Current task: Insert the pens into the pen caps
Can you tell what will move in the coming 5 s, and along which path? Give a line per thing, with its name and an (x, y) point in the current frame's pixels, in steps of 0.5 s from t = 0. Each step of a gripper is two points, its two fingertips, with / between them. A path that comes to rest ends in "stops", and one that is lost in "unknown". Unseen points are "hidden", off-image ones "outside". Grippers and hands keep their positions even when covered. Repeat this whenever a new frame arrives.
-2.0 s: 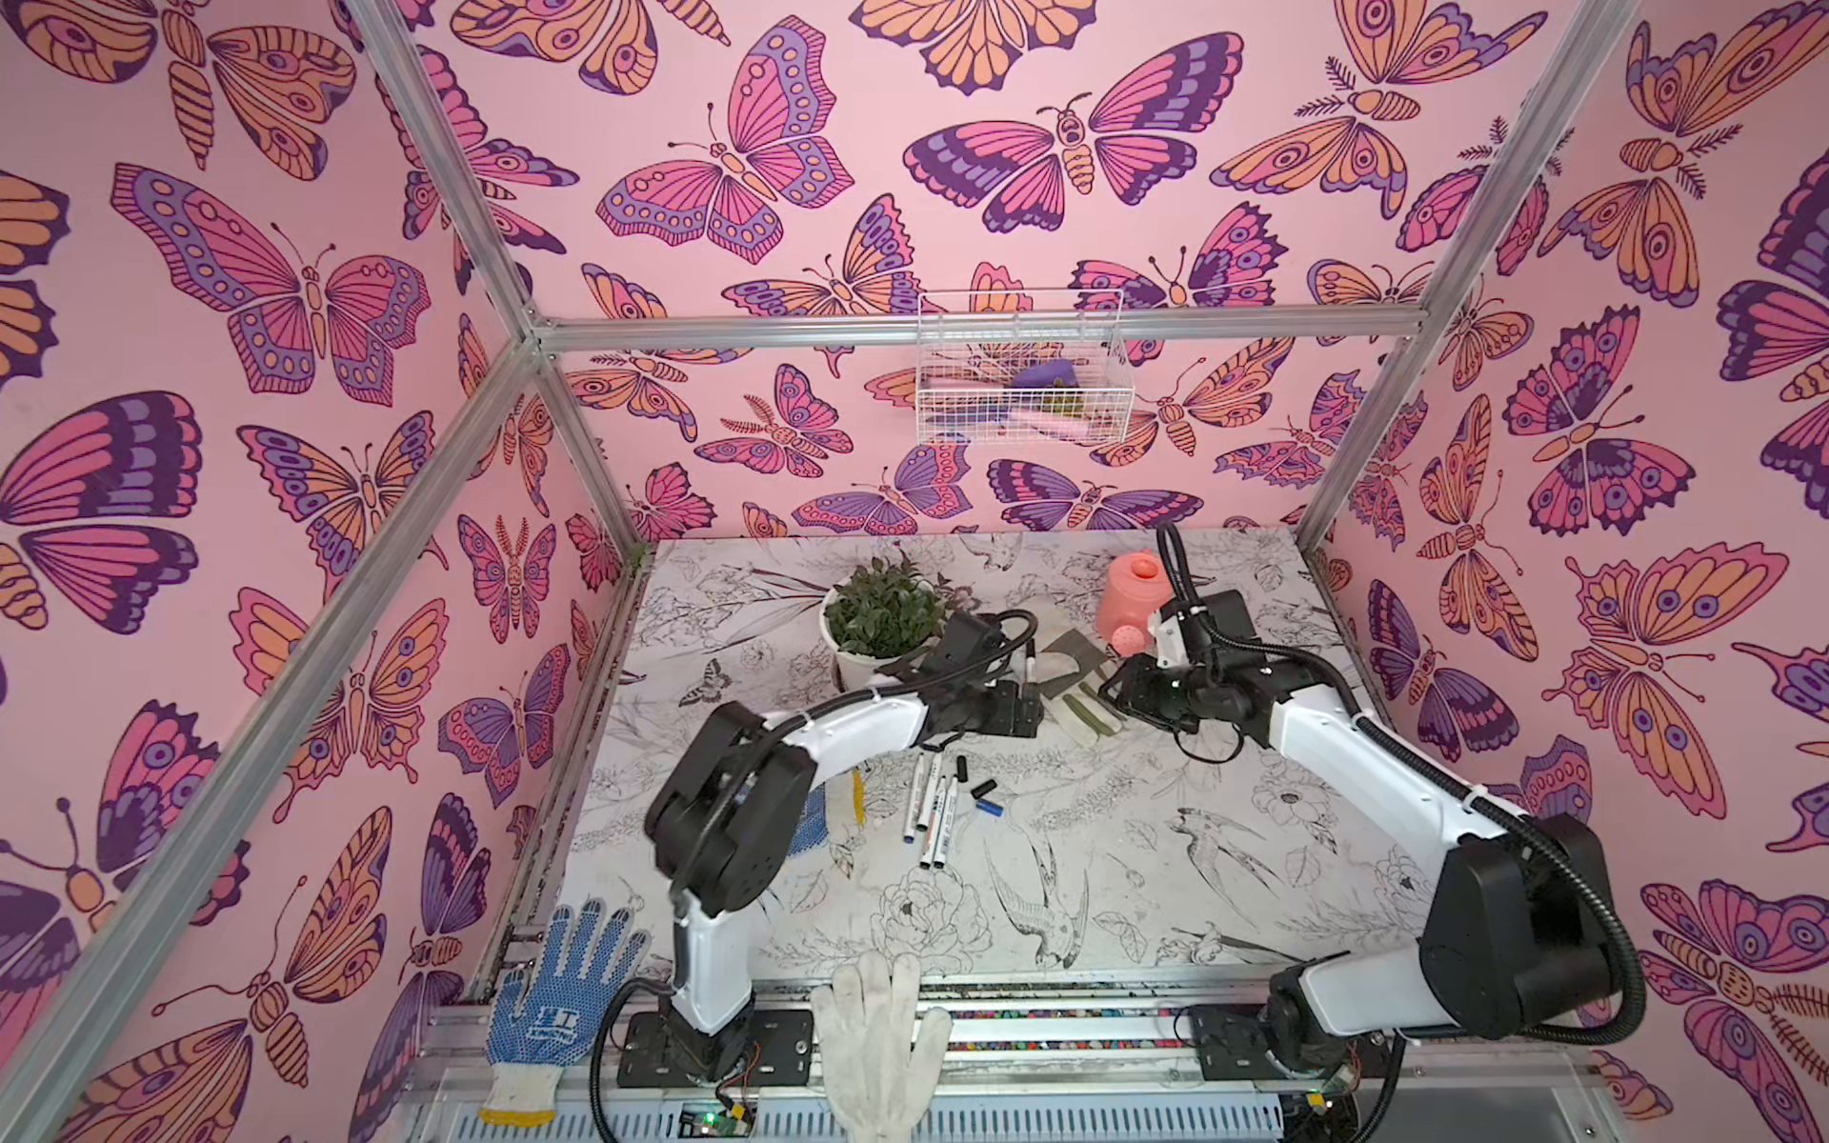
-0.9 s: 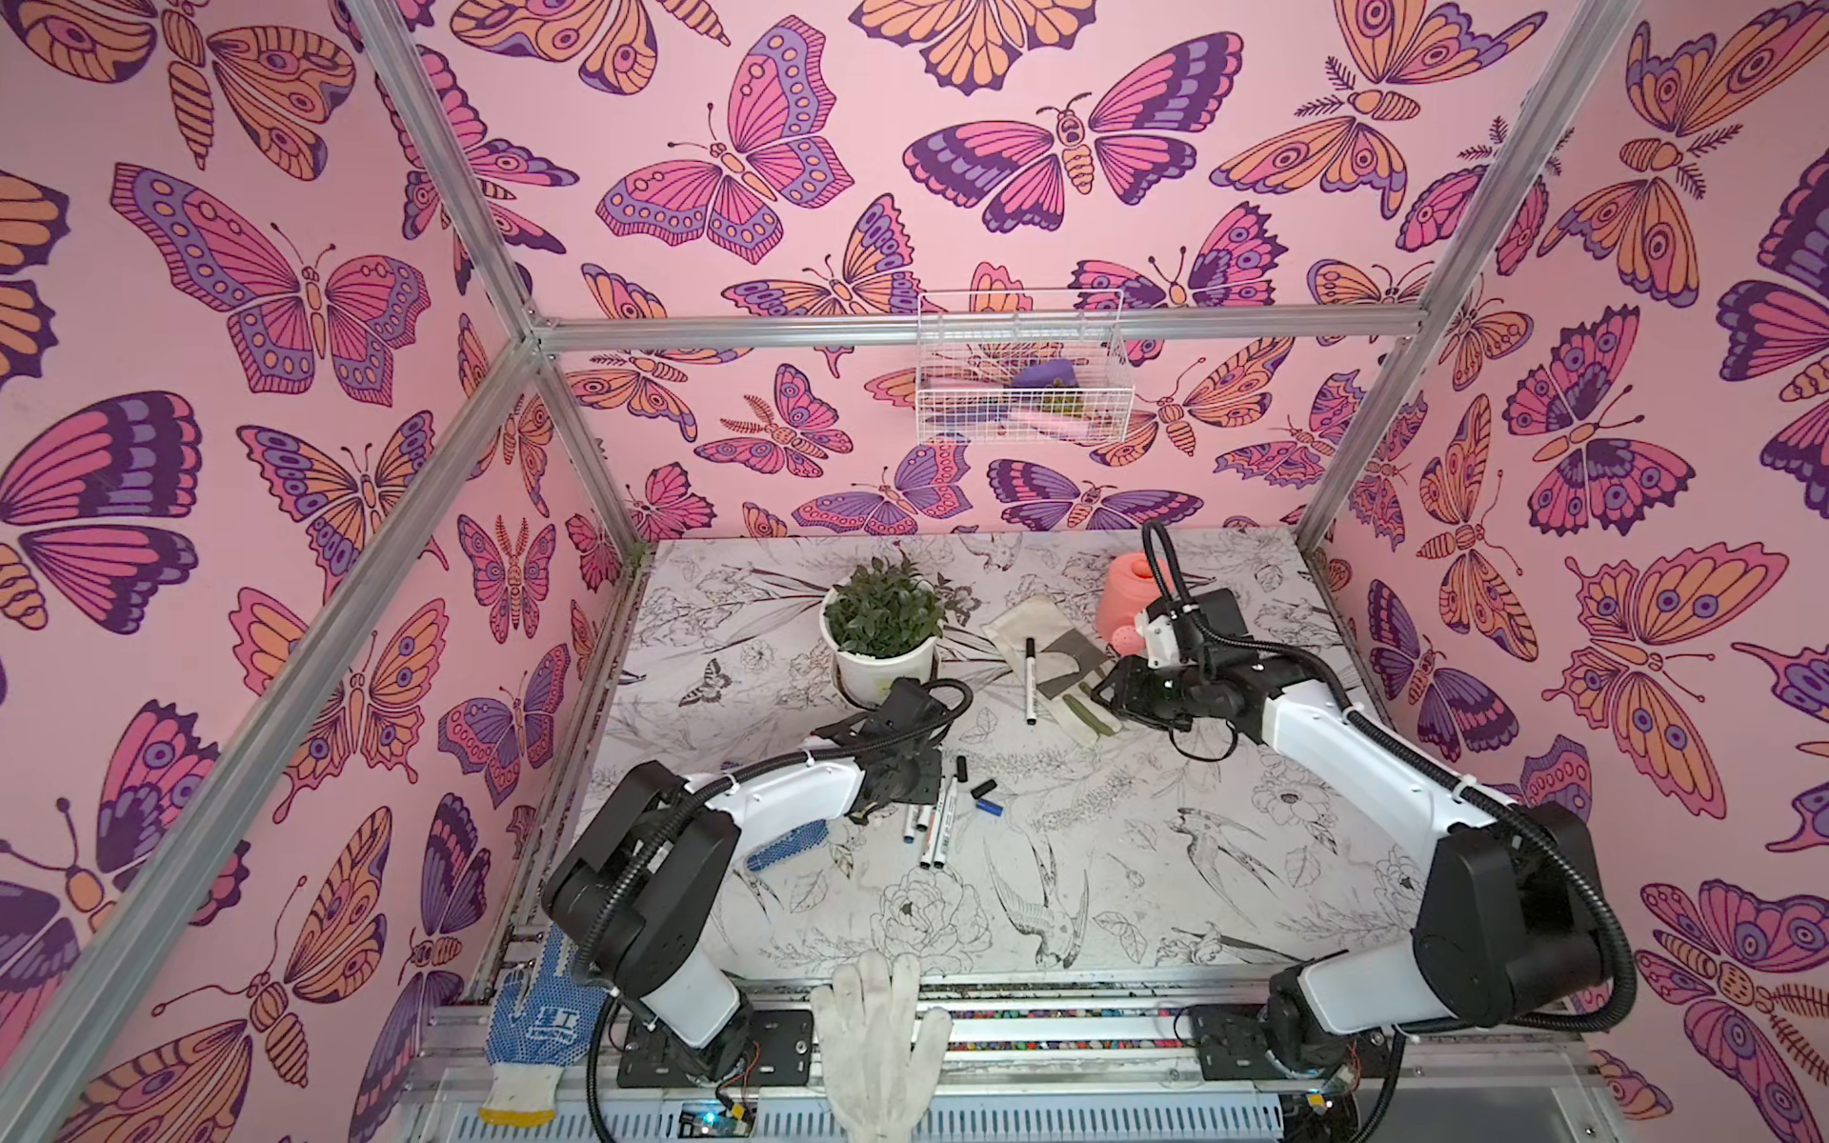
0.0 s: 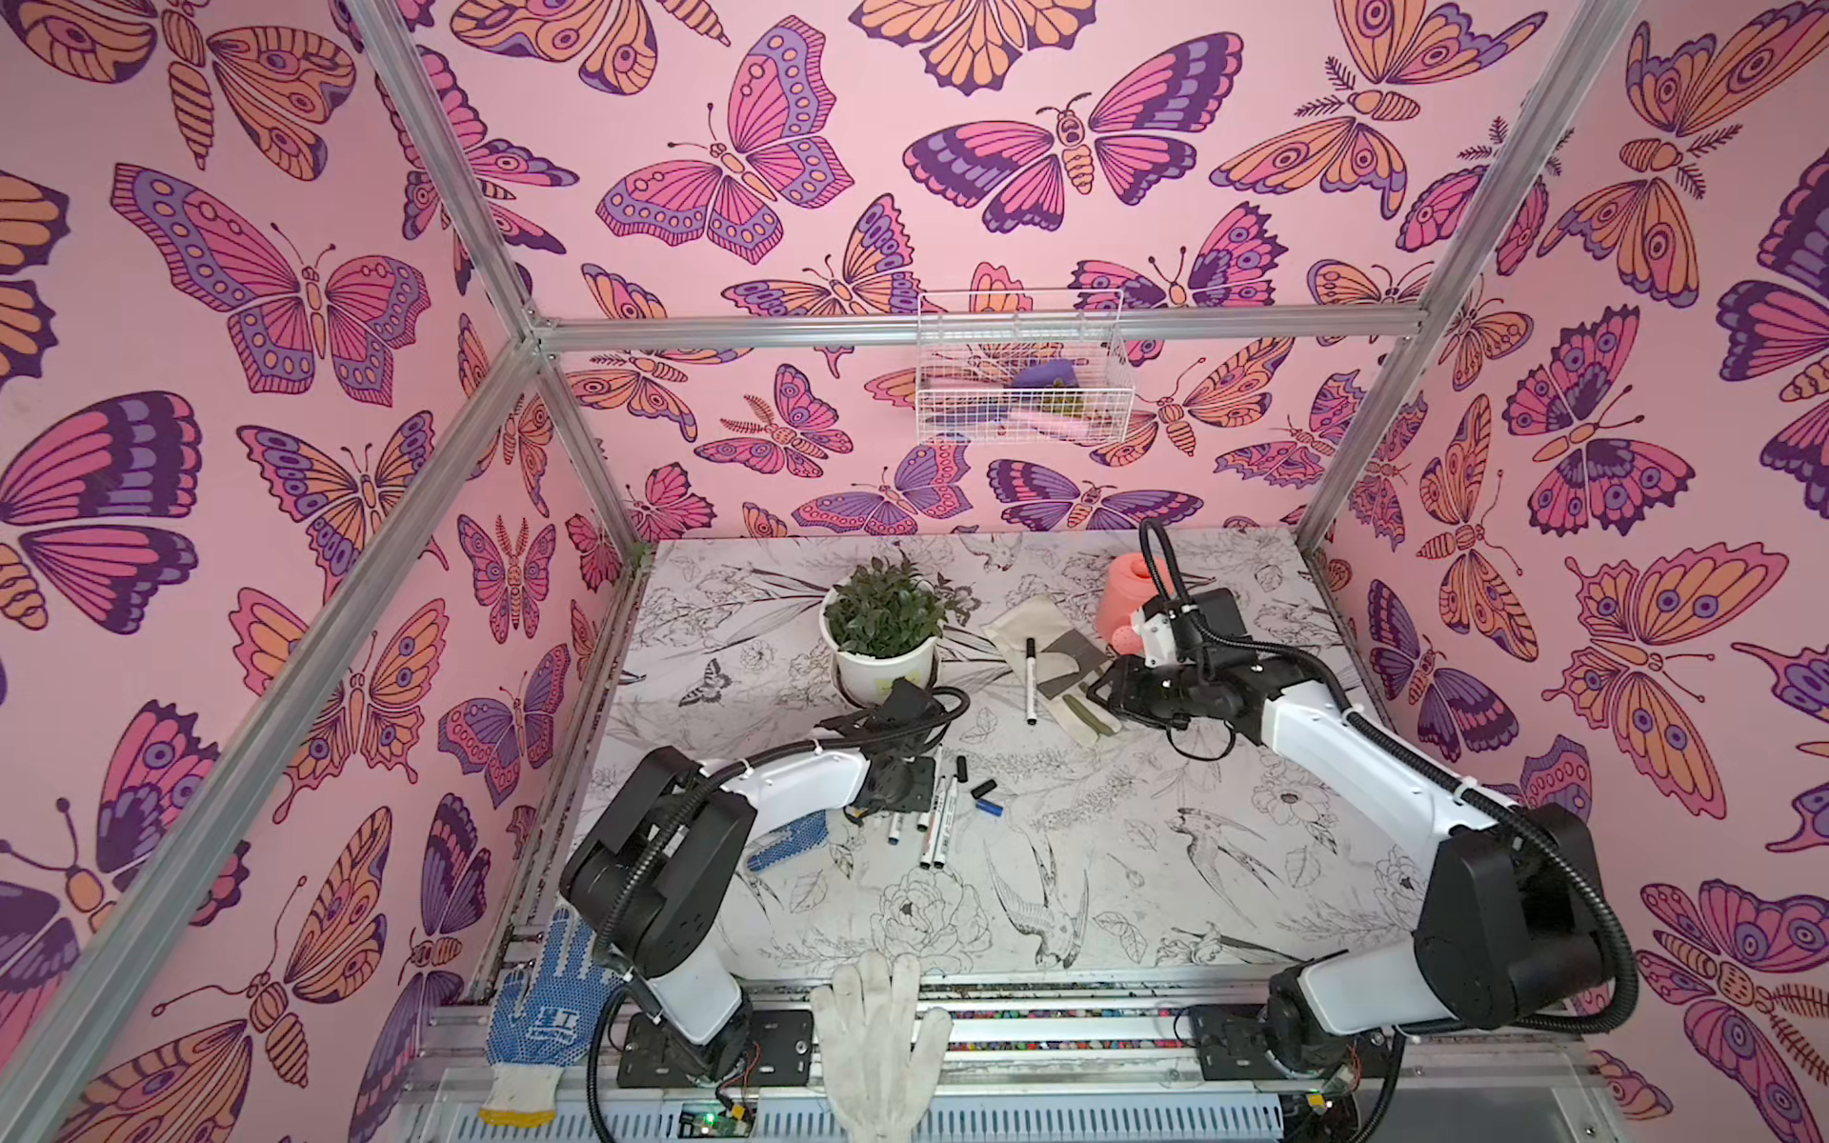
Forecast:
white pen with blue tip: (903, 800) (957, 703) (972, 729) (974, 720) (973, 717) (950, 717) (895, 717) stops
left gripper: (897, 806)/(912, 806) (966, 697)/(960, 712) (986, 703)/(977, 720) (995, 694)/(986, 714) (997, 695)/(987, 715) (967, 703)/(961, 721) (892, 717)/(897, 732) stops
right gripper: (1089, 686)/(1094, 703) (992, 683)/(994, 692) (974, 666)/(977, 674) (974, 657)/(977, 666) (974, 657)/(977, 666) (983, 705)/(987, 718) (1006, 817)/(1012, 840) (981, 795)/(999, 815) (980, 772)/(997, 782) stops

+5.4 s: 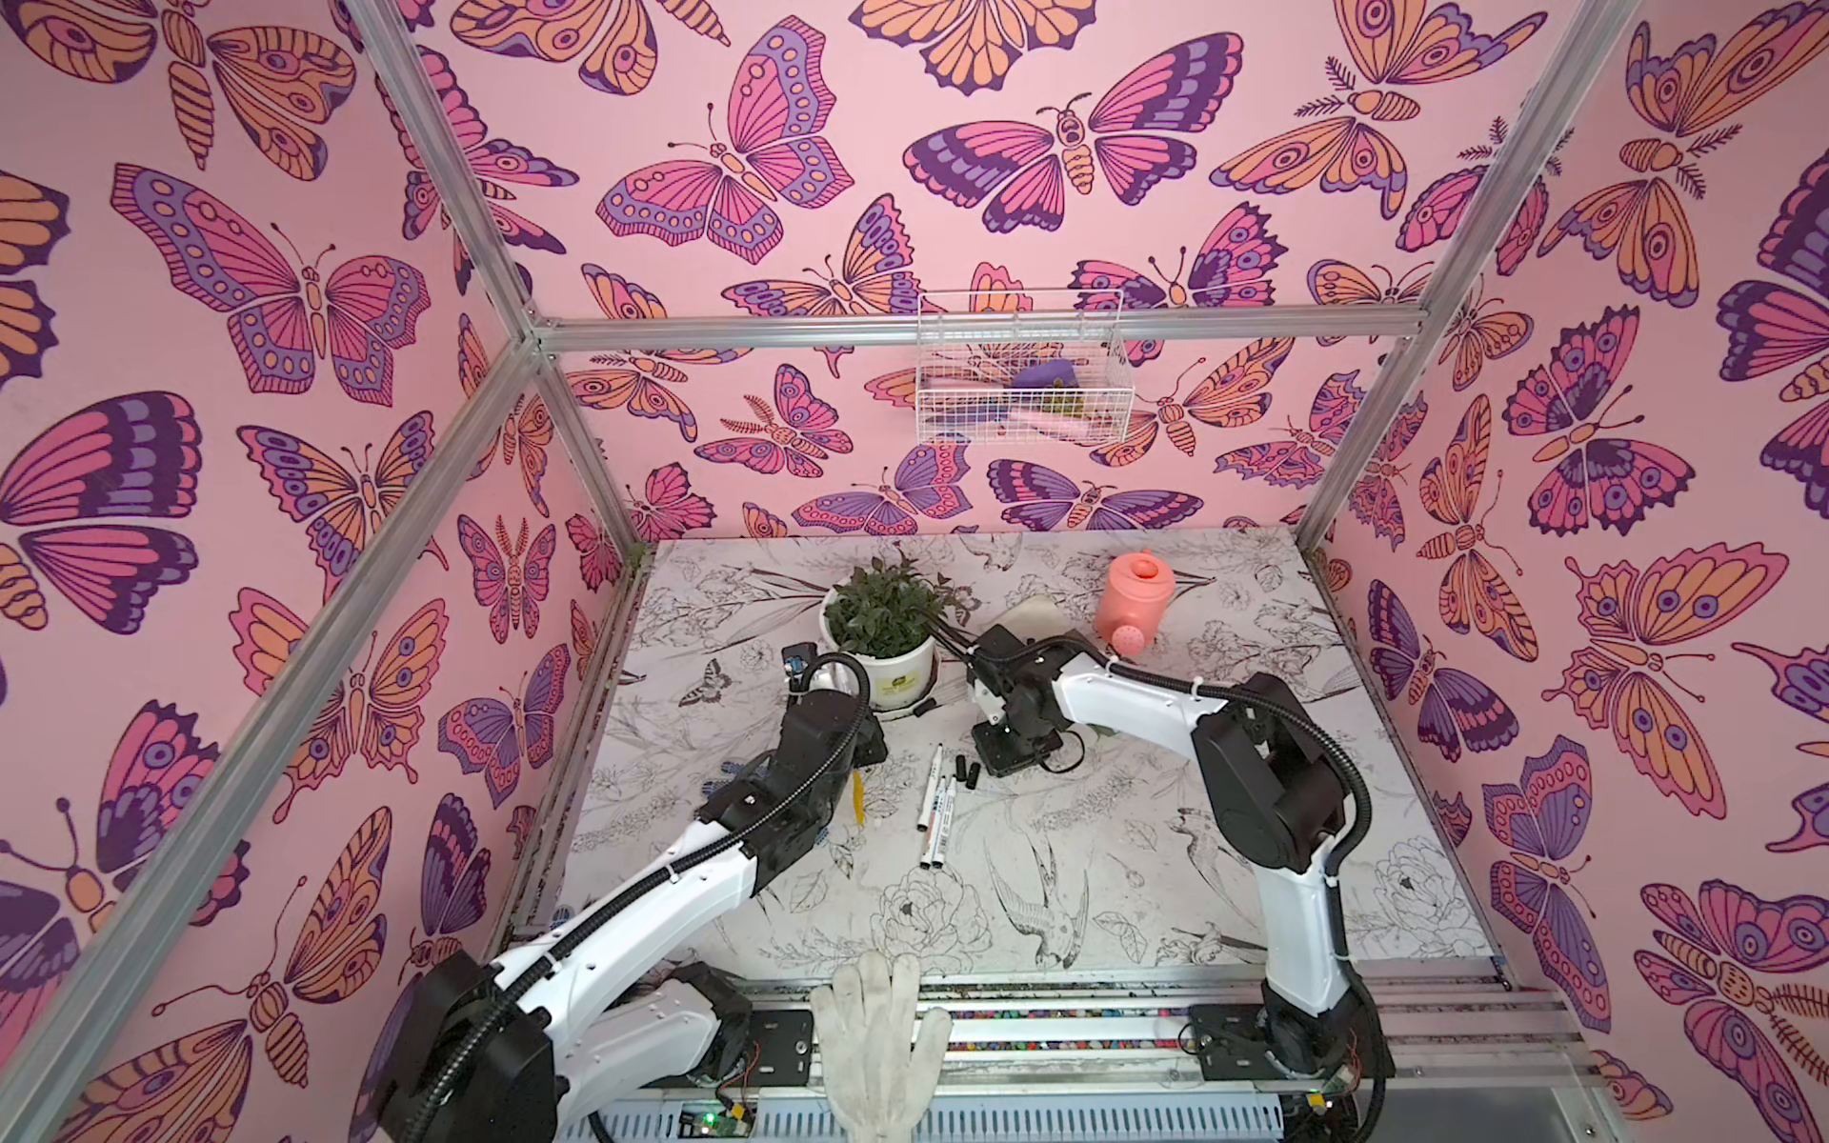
white pen with blue tip: (886, 720) (886, 720) (886, 720) (892, 724) (942, 718) (964, 713) (972, 712) (972, 712) (975, 707) (977, 692) (979, 679)
left gripper: (880, 720)/(886, 734) (880, 720)/(886, 734) (880, 720)/(886, 734) (891, 722)/(896, 736) (952, 715)/(953, 729) (977, 710)/(977, 725) (986, 708)/(986, 722) (986, 706)/(986, 720) (990, 697)/(990, 711) (993, 678)/(996, 691) (988, 667)/(995, 678)
right gripper: (986, 769)/(997, 774) (989, 759)/(1000, 765) (989, 754)/(1000, 760) (1006, 742)/(1015, 748) (996, 632)/(1002, 643) (984, 625)/(990, 638) (978, 628)/(984, 642) (974, 632)/(980, 646) (981, 633)/(986, 644) (989, 632)/(990, 646) (992, 642)/(991, 661)

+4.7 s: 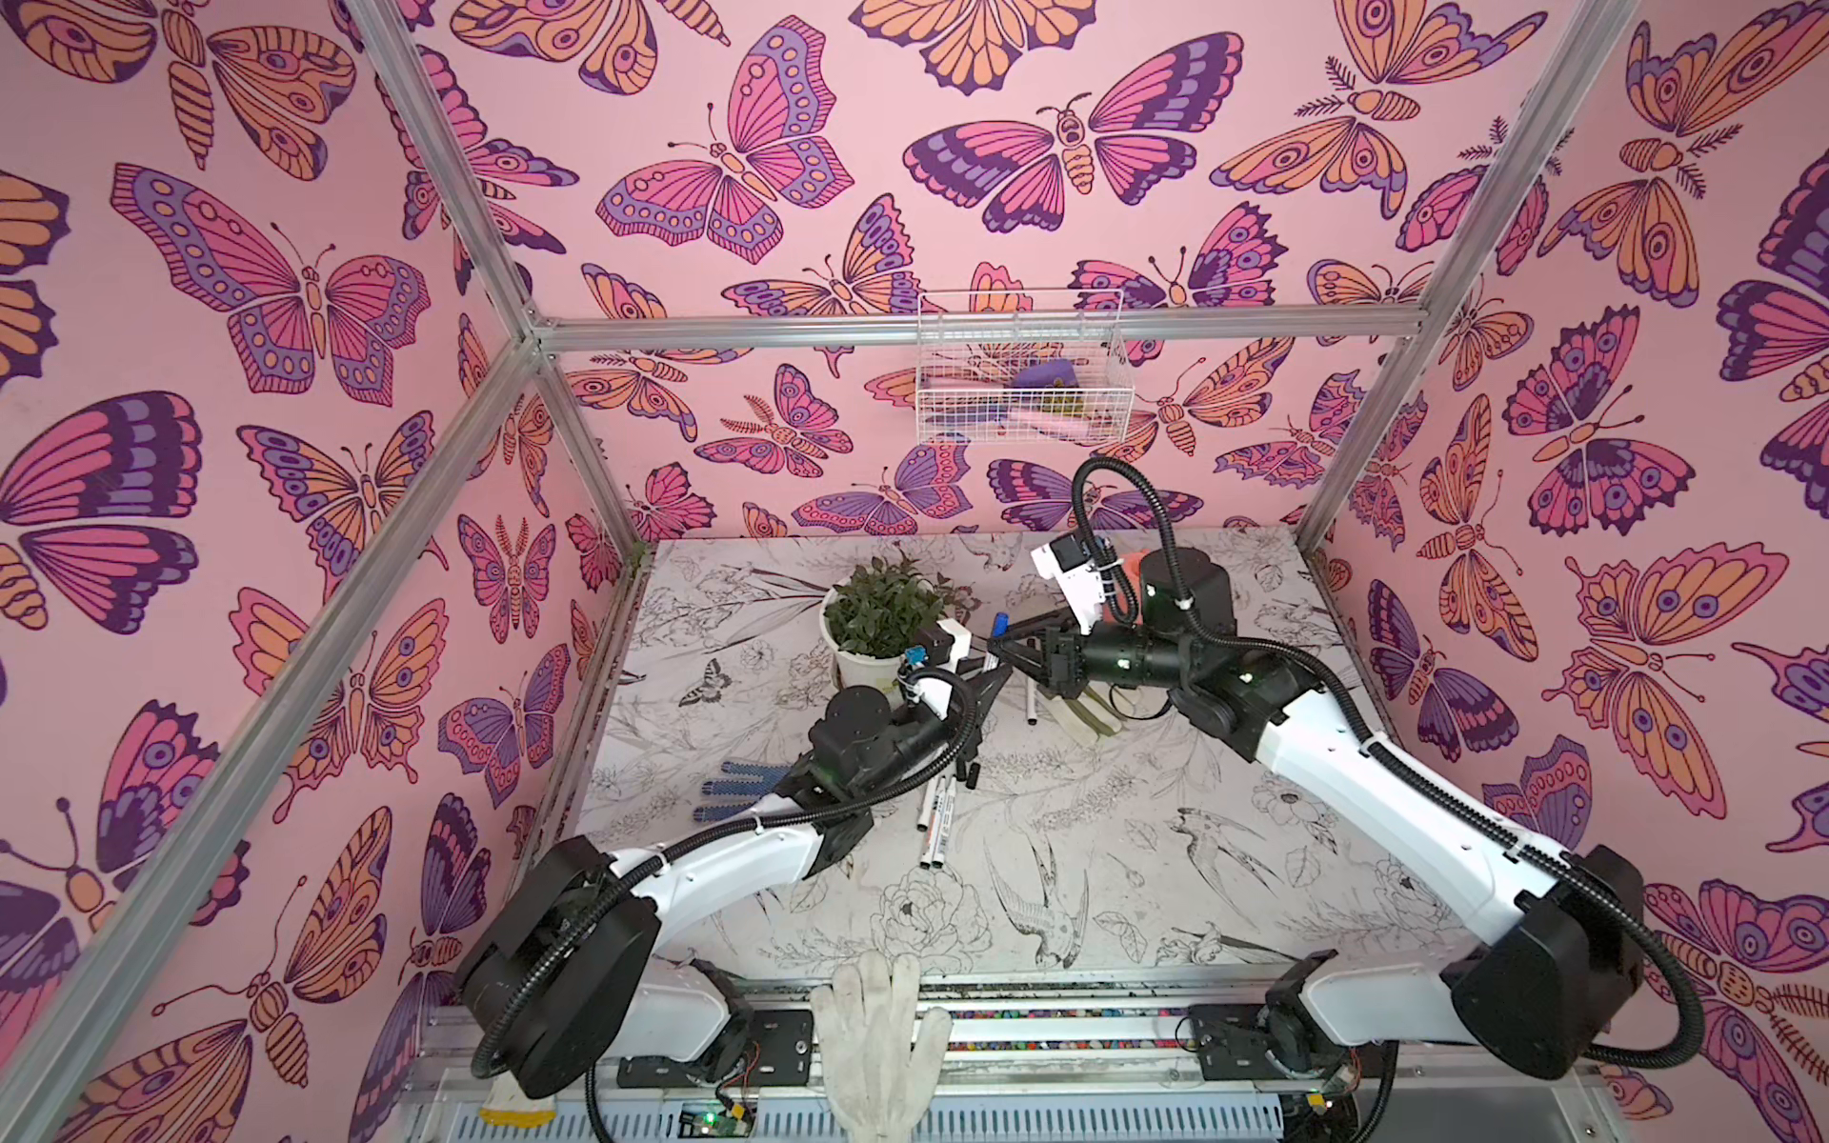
white pen with blue tip: (977, 683) (979, 677) (974, 680) (975, 687) (977, 680) (977, 672) (989, 637) (992, 614) (997, 660) (1007, 655) (1011, 670)
blue pen cap: (997, 629) (998, 626) (989, 629) (990, 641) (994, 632) (997, 614) (1006, 586) (1015, 563) (1020, 622) (1030, 616) (1038, 625)
left gripper: (992, 669)/(997, 680) (985, 666)/(994, 677) (981, 667)/(992, 676) (984, 671)/(995, 680) (986, 669)/(997, 677) (986, 657)/(997, 666) (997, 626)/(1009, 634) (1003, 597)/(1015, 609) (1000, 664)/(1006, 678) (1014, 649)/(1022, 661) (1018, 657)/(1028, 665)
right gripper: (992, 634)/(989, 652) (993, 645)/(993, 664) (995, 636)/(995, 653) (982, 619)/(986, 633) (977, 614)/(983, 629) (977, 600)/(986, 612) (989, 574)/(994, 586) (994, 546)/(1003, 557) (1011, 618)/(1011, 635) (1020, 607)/(1022, 622) (1023, 620)/(1028, 634)

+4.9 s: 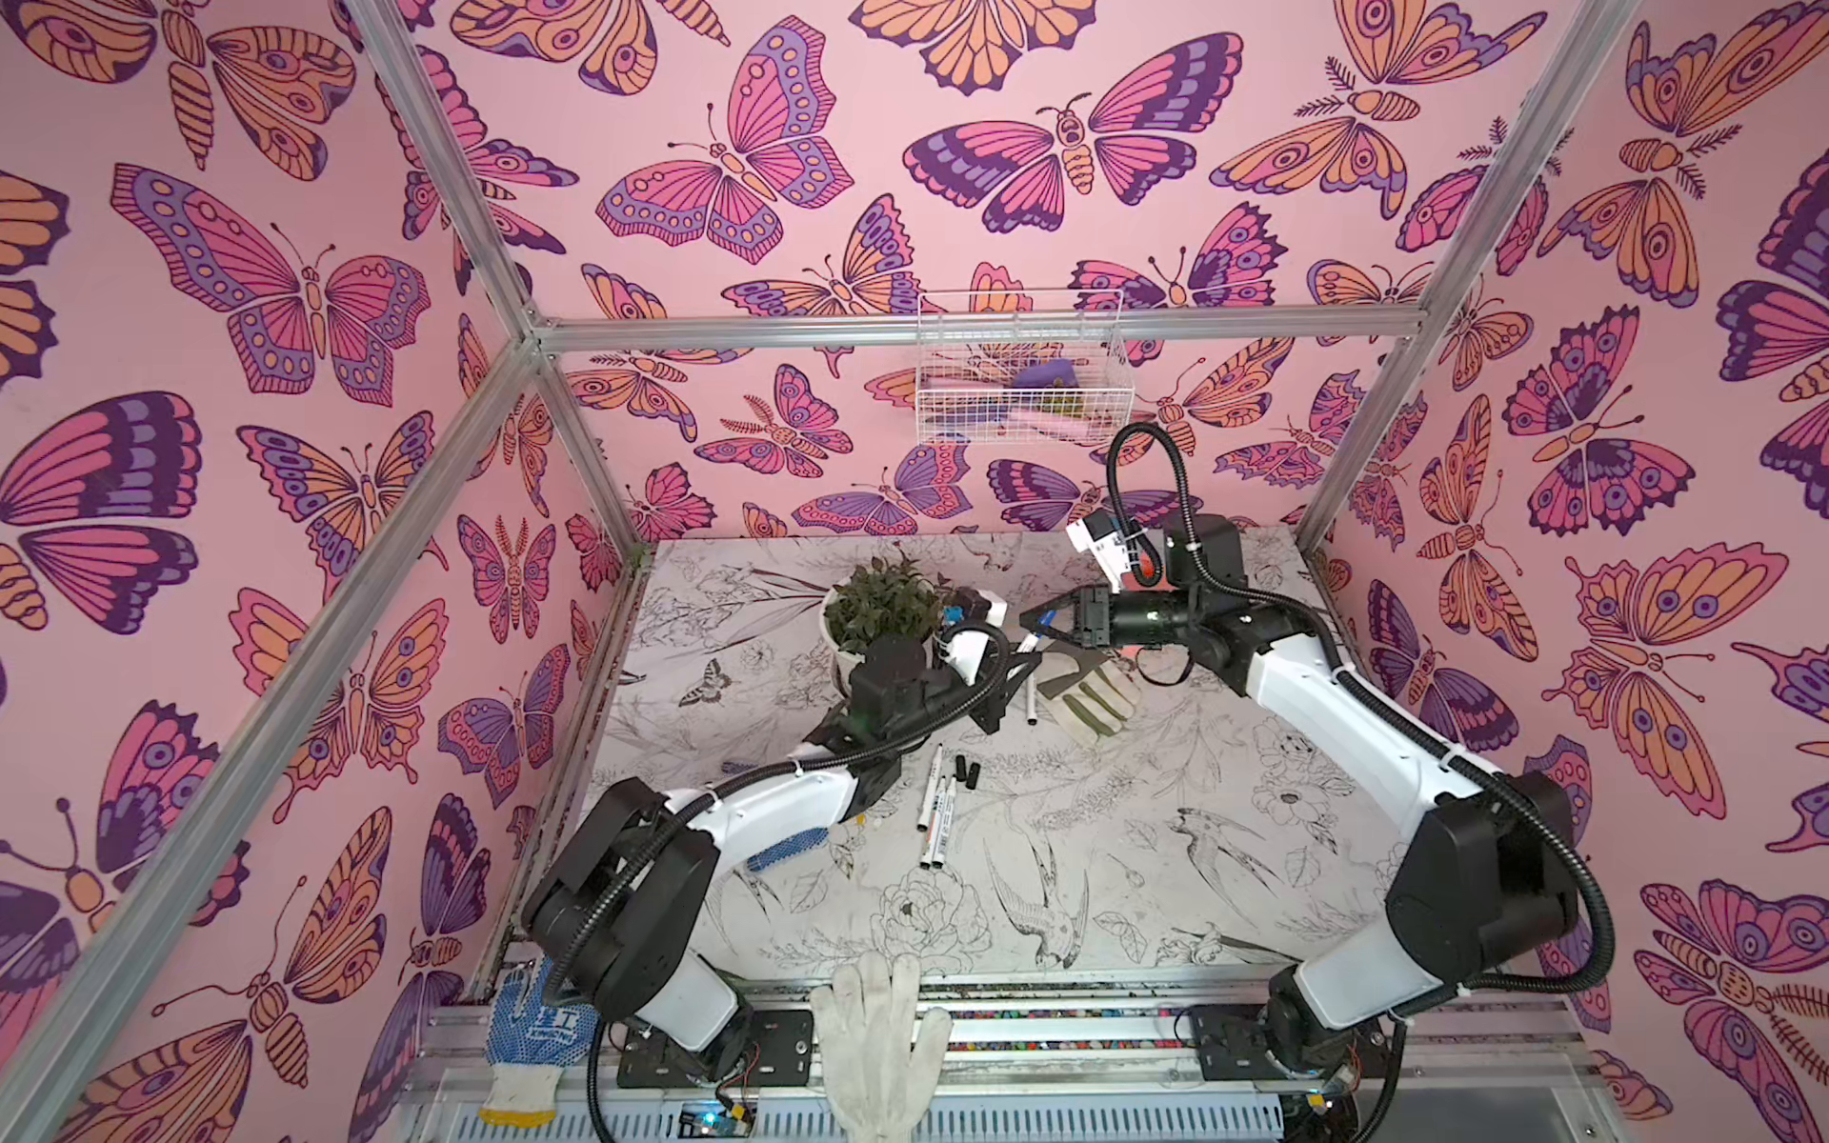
white pen with blue tip: (1012, 669) (1009, 677) (1017, 686) (1050, 688) (1072, 692) stops
blue pen cap: (1040, 623) (1029, 632) (1029, 643) hidden hidden hidden (1080, 666) (1080, 666) (1080, 666) (1080, 666) hidden
white pen with black tip: (929, 786) (929, 786) hidden hidden (929, 786) (929, 786) (929, 786) (929, 786) (925, 786) (929, 770) (968, 708)
left gripper: (1020, 654)/(1029, 663) (1009, 669)/(1023, 674) (1015, 680)/(1032, 683) (1048, 678)/(1062, 685) (1070, 674)/(1086, 684) (1042, 684)/(1064, 692) (959, 742)/(980, 743) (920, 784)/(945, 784) (919, 790)/(937, 790) (926, 770)/(937, 773) (977, 694)/(973, 709)
right gripper: (1023, 614)/(1029, 629) (1020, 640)/(1026, 657) (1097, 580)/(1117, 606) (1106, 593)/(1125, 615) (1114, 602)/(1130, 621) (1108, 615)/(1123, 632) (1093, 627)/(1106, 644) (1088, 624)/(1101, 641) (1086, 623)/(1100, 640) (1066, 633)/(1078, 649) (1004, 663)/(1010, 675)

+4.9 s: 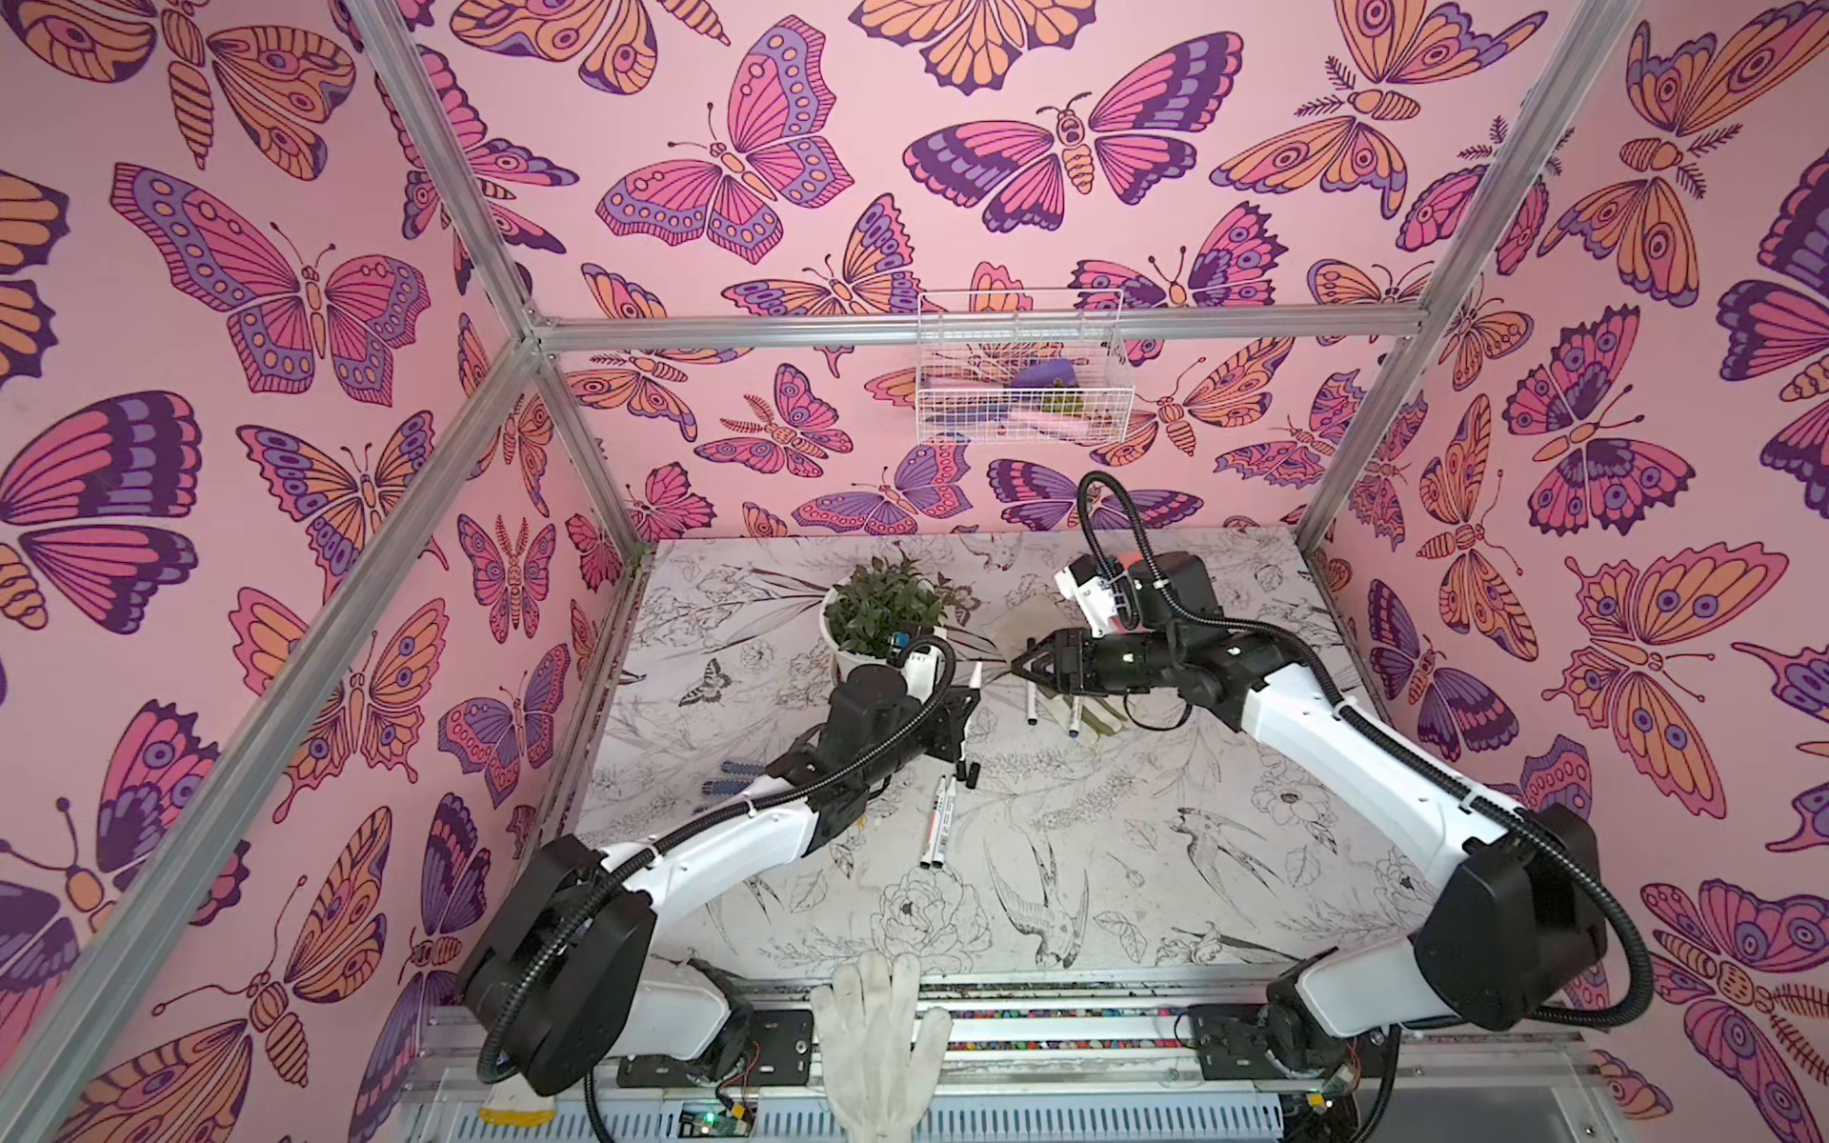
white pen with black tip: (966, 706) (974, 716) (977, 718) (977, 716) (958, 717) (932, 720) hidden hidden hidden hidden hidden
left gripper: (974, 694)/(972, 709) (985, 694)/(980, 711) (994, 696)/(986, 713) (997, 699)/(989, 716) (974, 701)/(968, 718) (937, 704)/(935, 721) (905, 710)/(907, 725) (873, 716)/(880, 729) (855, 720)/(863, 732) (857, 721)/(865, 733) (894, 723)/(900, 734)
right gripper: (1009, 663)/(1015, 674) (984, 665)/(990, 676) (974, 666)/(980, 677) (976, 662)/(982, 674) (979, 671)/(986, 683) (979, 692)/(988, 704) (973, 723)/(986, 735) (967, 753)/(984, 767) (972, 775)/(990, 788) (991, 781)/(1004, 792) (1000, 732)/(1010, 742)

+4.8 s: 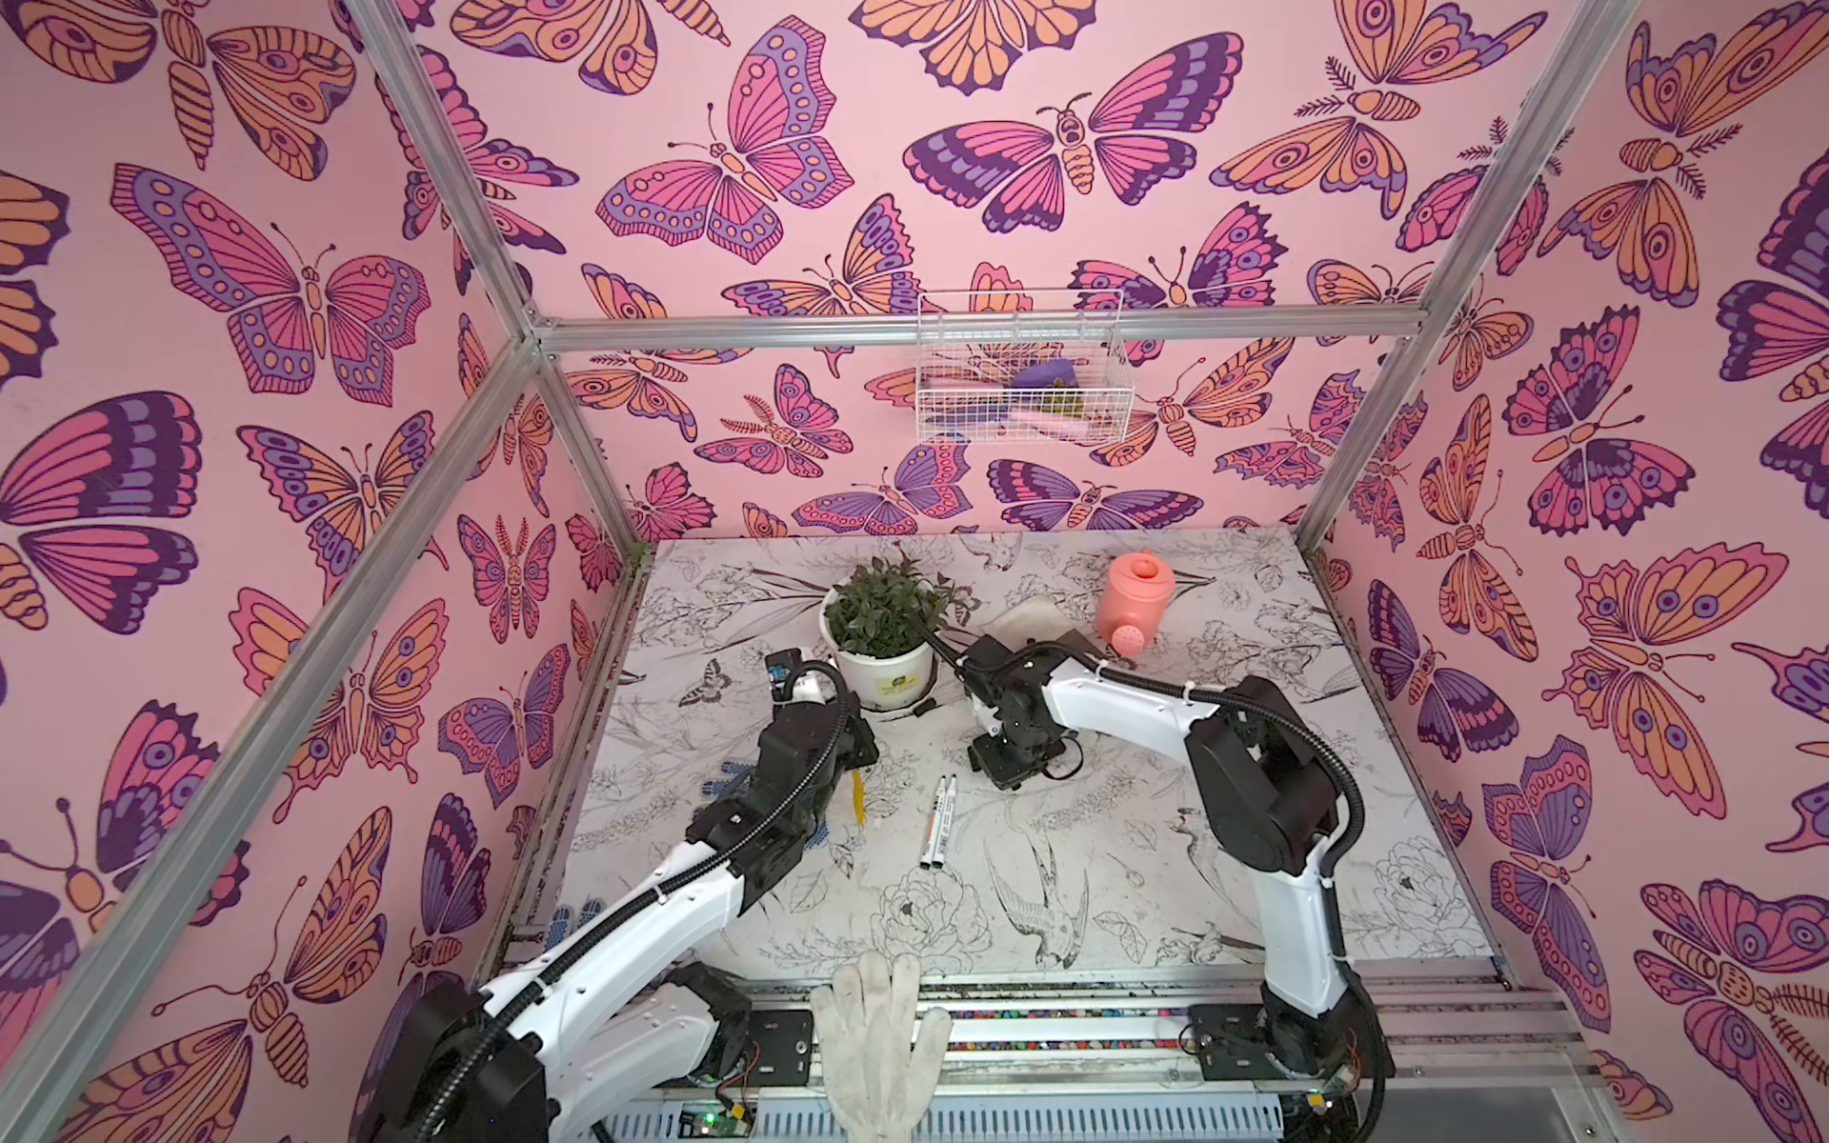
white pen with black tip: hidden (952, 723) (977, 718) (983, 714) (983, 714) (985, 714) (988, 713) (989, 712) (989, 712) (990, 704) (992, 692)
left gripper: (860, 723)/(869, 734) (944, 723)/(947, 734) (989, 718)/(988, 733) (994, 714)/(992, 729) (994, 714)/(992, 729) (996, 713)/(993, 727) (999, 710)/(996, 724) (1000, 709)/(997, 723) (1000, 709)/(997, 723) (1000, 699)/(1000, 712) (998, 684)/(1004, 695)
right gripper: (997, 783)/(1009, 792) (1005, 657)/(1011, 668) (994, 634)/(999, 646) (992, 634)/(997, 646) (989, 639)/(995, 650) (988, 645)/(993, 656) (994, 641)/(1000, 652) stops

